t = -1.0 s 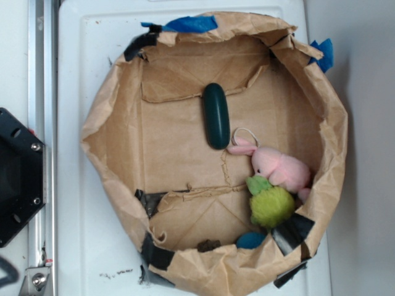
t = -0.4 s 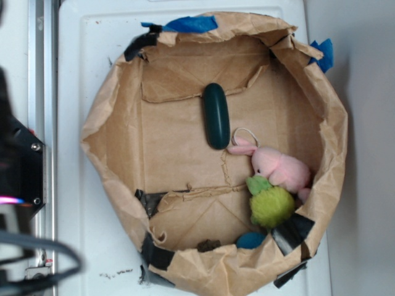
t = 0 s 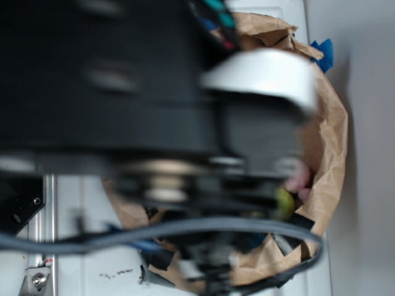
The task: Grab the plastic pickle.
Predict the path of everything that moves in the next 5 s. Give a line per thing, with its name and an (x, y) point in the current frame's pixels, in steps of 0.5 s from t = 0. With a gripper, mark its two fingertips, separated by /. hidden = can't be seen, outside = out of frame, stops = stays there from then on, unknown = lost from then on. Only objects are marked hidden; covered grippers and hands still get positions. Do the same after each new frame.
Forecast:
robot's right gripper: (168, 167)/(186, 258) (226, 182)/(256, 259) (211, 180)/(249, 249) (176, 176)/(237, 211) (172, 171)/(235, 201) (173, 171)/(237, 200) (184, 145)/(240, 165) (202, 126)/(258, 141) (213, 119)/(265, 131) (207, 123)/(257, 137) (208, 129)/(243, 139)

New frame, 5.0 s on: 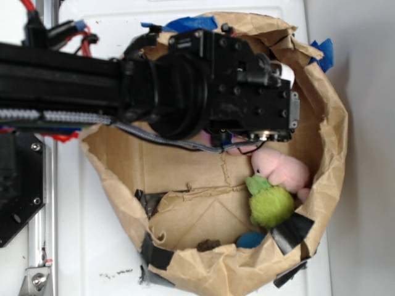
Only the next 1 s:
dark green plastic pickle: (221, 117) (217, 124) (220, 141)
robot's right gripper: (208, 129)/(243, 139) (206, 129)/(237, 147) (208, 149)/(233, 186)

